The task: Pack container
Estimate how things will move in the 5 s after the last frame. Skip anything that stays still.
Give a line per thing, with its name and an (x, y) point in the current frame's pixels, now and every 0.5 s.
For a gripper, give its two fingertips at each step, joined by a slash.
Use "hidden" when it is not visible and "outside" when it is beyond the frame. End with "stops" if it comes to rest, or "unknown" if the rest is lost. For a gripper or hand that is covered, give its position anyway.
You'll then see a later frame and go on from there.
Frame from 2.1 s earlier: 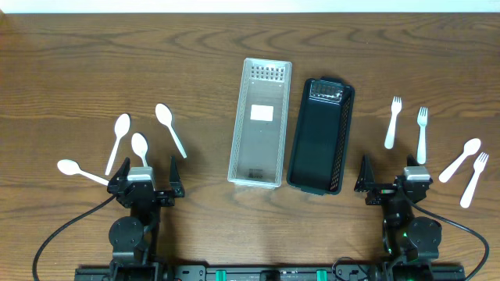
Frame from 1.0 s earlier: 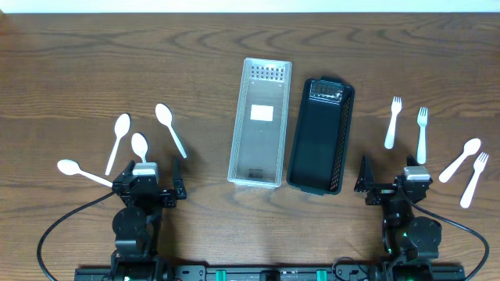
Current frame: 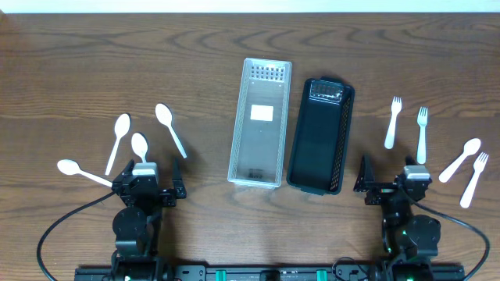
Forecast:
white plastic fork: (393, 123) (393, 123) (393, 123) (393, 123) (393, 123) (393, 123) (392, 123) (392, 123) (391, 123) (391, 124) (376, 117)
robot's left gripper: (133, 161)/(174, 161) (130, 153)/(170, 147) (117, 117)/(164, 110) (122, 121)/(167, 114) stops
robot's right gripper: (365, 156)/(406, 157) (371, 135)/(415, 132) (372, 115)/(417, 118) (390, 79)/(430, 89) (379, 90)/(413, 97) (379, 103)/(412, 110) (377, 101)/(410, 108) (376, 102)/(408, 109) (386, 105)/(397, 107) (388, 107)/(395, 109) (392, 84)/(400, 86)

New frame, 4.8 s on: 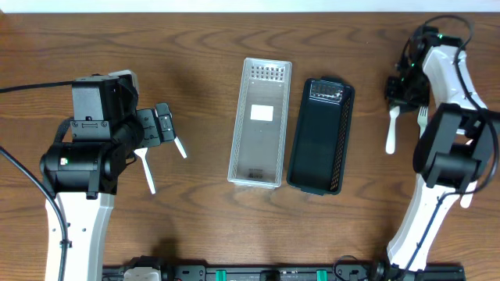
white plastic fork: (393, 127) (352, 102) (321, 140) (310, 149) stops
mint green plastic fork: (422, 135) (422, 135) (422, 135) (422, 135) (422, 135) (421, 135) (420, 135) (419, 136) (415, 135) (412, 131) (360, 127)
robot's right gripper: (390, 110)/(397, 112) (349, 72)/(358, 73) (315, 125)/(322, 126) (339, 61)/(381, 66) (421, 100)/(458, 115) (399, 125)/(433, 136) (398, 126)/(431, 136) (406, 129)/(423, 134) (412, 131)/(417, 132) (411, 135)/(413, 136) (360, 80)/(362, 80)

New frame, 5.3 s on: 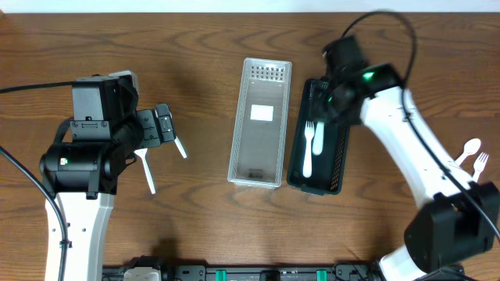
mint green plastic fork: (321, 125) (308, 151) (304, 156) stops
wide-handled white spoon: (460, 160) (460, 160) (460, 160) (460, 160) (460, 160) (460, 160) (455, 157) (450, 151) (442, 131) (389, 109) (333, 122)
robot's right gripper: (320, 114)/(321, 114) (306, 122)/(332, 127) (431, 91)/(459, 113) (451, 130)/(476, 154) (451, 141)/(474, 164) (442, 141)/(467, 162) (444, 146)/(461, 160) (450, 152)/(455, 156) (450, 151)/(451, 151) (390, 90)/(390, 90) (324, 119)/(324, 119)

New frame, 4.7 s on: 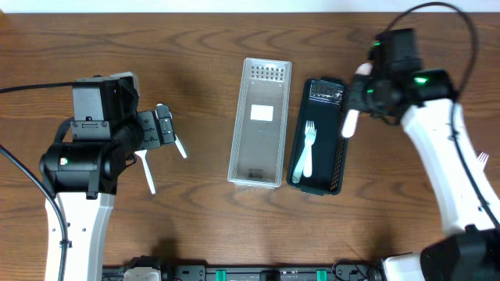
wide-handled white spoon: (356, 100) (318, 137) (322, 140) stops
white plastic fork: (474, 180) (474, 180) (474, 180) (474, 180) (474, 180) (474, 180) (467, 179) (462, 175) (458, 174) (401, 122) (341, 123)
robot's right gripper: (357, 96)/(358, 97) (311, 124)/(326, 126) (389, 100)/(419, 117) (473, 136)/outside (460, 156)/(491, 181) (453, 157)/(483, 180) (464, 163)/(472, 169) (464, 163)/(465, 164) (459, 163)/(460, 163) (412, 93)/(413, 93) (338, 107)/(338, 107)

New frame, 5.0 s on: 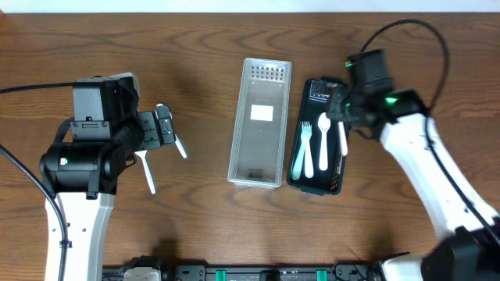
white plastic fork: (341, 123) (316, 141) (316, 139) (316, 139) (314, 138) (308, 137) stops
robot's left gripper: (122, 124)/(167, 118) (122, 124)/(167, 118) (122, 124)/(167, 118) (122, 124)/(167, 118) (122, 124)/(167, 118) (122, 124)/(167, 118) (105, 97)/(153, 85) (151, 110)/(184, 91) (162, 127)/(191, 109) (160, 136)/(189, 118) (159, 135)/(188, 118)
robot's right gripper: (338, 107)/(338, 107) (317, 121)/(335, 127) (376, 101)/(377, 101) (371, 118)/(371, 118) (350, 107)/(353, 108) (345, 103)/(356, 107) (358, 115)/(394, 123) (371, 111)/(408, 118) (379, 111)/(416, 120) (383, 112)/(420, 122) (383, 112)/(420, 123)

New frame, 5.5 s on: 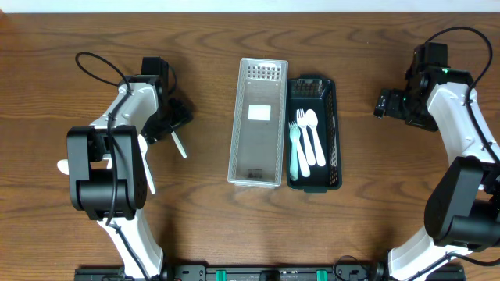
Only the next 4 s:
thin-handled white spoon: (170, 130) (181, 124) (212, 108) (244, 116) (264, 141) stops
robot's left gripper: (160, 137)/(183, 124) (171, 133)/(172, 132) (173, 110)/(174, 109) (256, 110)/(257, 110) (227, 116)/(252, 118) (135, 139)/(163, 129) (135, 171)/(160, 157) (139, 166)/(165, 154) (140, 168)/(163, 158)

